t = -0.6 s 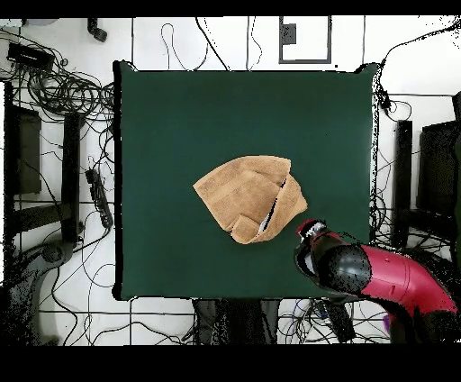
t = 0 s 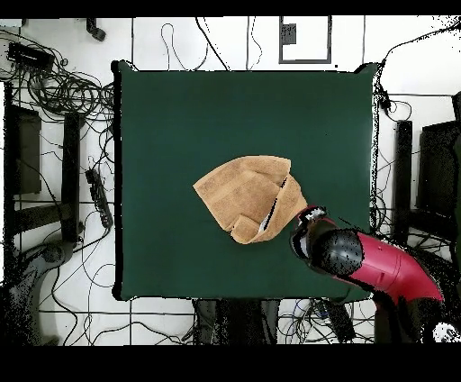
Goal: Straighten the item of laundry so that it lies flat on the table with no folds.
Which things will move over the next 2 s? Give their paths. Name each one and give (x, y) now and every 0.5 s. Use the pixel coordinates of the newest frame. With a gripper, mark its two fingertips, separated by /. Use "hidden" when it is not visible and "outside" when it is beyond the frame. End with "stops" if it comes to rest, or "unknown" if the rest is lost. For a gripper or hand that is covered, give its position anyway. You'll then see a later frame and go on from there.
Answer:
gripper: (312, 213)/(319, 226) (311, 195)/(315, 209) (312, 180)/(314, 194) (307, 163)/(308, 178) (307, 154)/(309, 169)

